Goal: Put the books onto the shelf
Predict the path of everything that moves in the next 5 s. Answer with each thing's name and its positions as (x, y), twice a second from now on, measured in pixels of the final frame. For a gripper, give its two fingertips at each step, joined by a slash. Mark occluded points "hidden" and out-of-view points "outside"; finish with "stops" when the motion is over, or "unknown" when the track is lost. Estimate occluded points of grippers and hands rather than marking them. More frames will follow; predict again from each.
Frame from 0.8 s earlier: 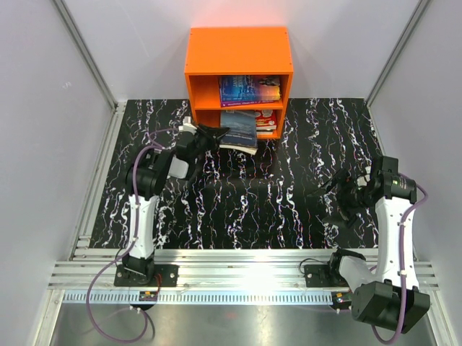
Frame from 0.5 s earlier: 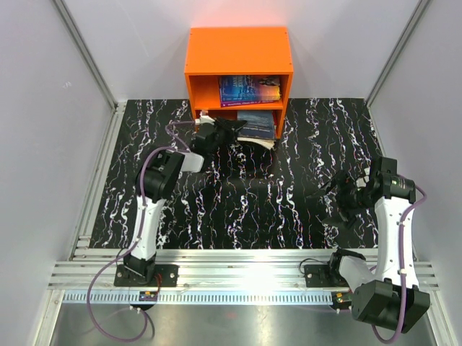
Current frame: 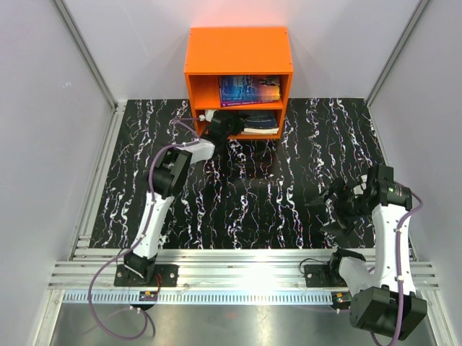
robot's left gripper: (246, 119)/(247, 117) (248, 119)/(253, 103) (238, 144)/(248, 127) (241, 145)/(242, 145) (260, 150)/(260, 150) (249, 147)/(249, 147) (252, 141)/(252, 141) (261, 122)/(261, 122) (249, 126)/(249, 126) (250, 128)/(250, 128) (249, 134)/(249, 134)
robot's right gripper: (307, 205)/(321, 228) (305, 211)/(320, 233) (303, 209)/(317, 232) (303, 209)/(315, 233) (302, 214)/(315, 237) (302, 219)/(315, 242) (301, 223)/(314, 245) (300, 223)/(313, 244) stops

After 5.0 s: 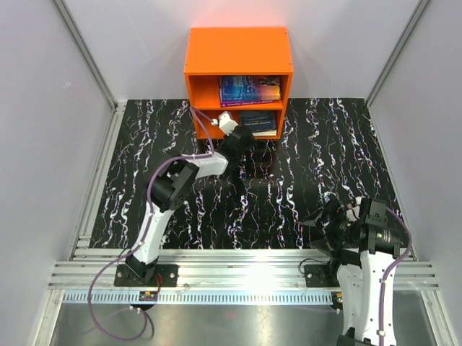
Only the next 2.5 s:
robot's left gripper: (249, 134)/(249, 134) (252, 129)/(252, 129) (245, 140)/(245, 140) (210, 164)/(232, 161) (156, 177)/(184, 176) (149, 185)/(176, 183)
robot's right gripper: (299, 222)/(310, 243) (298, 221)/(309, 244) (298, 222)/(310, 244) (303, 194)/(315, 215) (309, 185)/(324, 203) (316, 191)/(333, 206)

